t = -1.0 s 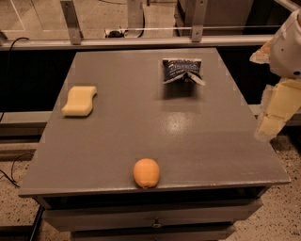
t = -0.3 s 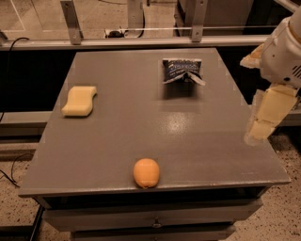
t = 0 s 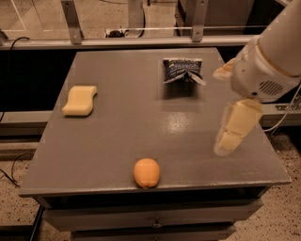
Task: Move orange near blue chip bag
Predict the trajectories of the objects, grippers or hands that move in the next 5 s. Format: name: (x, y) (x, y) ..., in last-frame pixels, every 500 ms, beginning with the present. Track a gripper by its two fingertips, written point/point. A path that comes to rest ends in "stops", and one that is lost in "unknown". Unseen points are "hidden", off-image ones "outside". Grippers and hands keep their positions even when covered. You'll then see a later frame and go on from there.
orange: (146, 173) (146, 173) (146, 173) (146, 173) (146, 173) (148, 169) (155, 158) (171, 138) (183, 123) (193, 114) (200, 104)
robot gripper: (221, 152)/(215, 74) (181, 170)/(178, 94) (158, 189)/(158, 112) (152, 199)/(154, 125) (145, 208)/(149, 137) (142, 189)/(145, 148) (147, 176)/(151, 147) (164, 156)/(168, 128) (177, 141)/(181, 114) (187, 131)/(190, 105) (193, 119)/(197, 96)

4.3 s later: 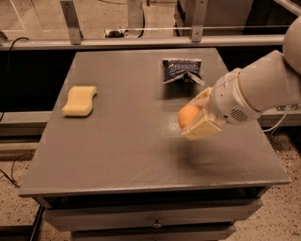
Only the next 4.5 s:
orange: (190, 117) (198, 107) (206, 98) (211, 90) (209, 87) (206, 87) (202, 93) (198, 93) (201, 93) (195, 91)
robot gripper: (184, 135)/(187, 108) (191, 123)/(195, 99) (197, 111)/(202, 90) (202, 101)/(207, 83) (200, 98)/(206, 80) (197, 98)/(203, 80) (194, 102)/(202, 78) (194, 111)/(208, 68) (195, 114)/(210, 65) (208, 109)/(220, 58)

